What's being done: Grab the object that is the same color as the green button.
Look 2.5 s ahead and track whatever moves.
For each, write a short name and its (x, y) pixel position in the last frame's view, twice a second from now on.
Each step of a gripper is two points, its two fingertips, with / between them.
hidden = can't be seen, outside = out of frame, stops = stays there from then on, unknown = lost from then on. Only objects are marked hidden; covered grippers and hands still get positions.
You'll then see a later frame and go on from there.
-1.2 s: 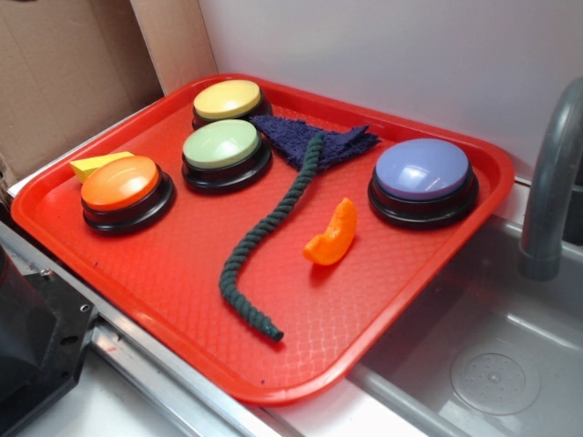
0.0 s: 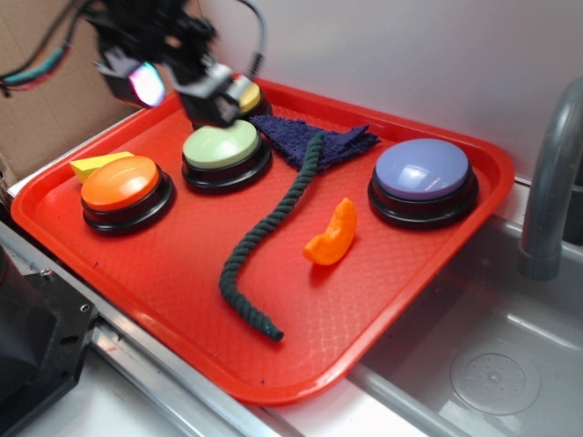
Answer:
dark green rope: (256, 235) (256, 235) (256, 235) (256, 235) (256, 235) (230, 216)
orange toy fruit slice: (335, 237) (335, 237) (339, 235) (347, 230) (353, 227) (354, 230)
robot's right gripper: (161, 116)/(222, 130) (234, 175)/(296, 192) (251, 209)/(311, 227) (275, 209)/(319, 221) (278, 209)/(300, 216) (253, 153)/(274, 160)

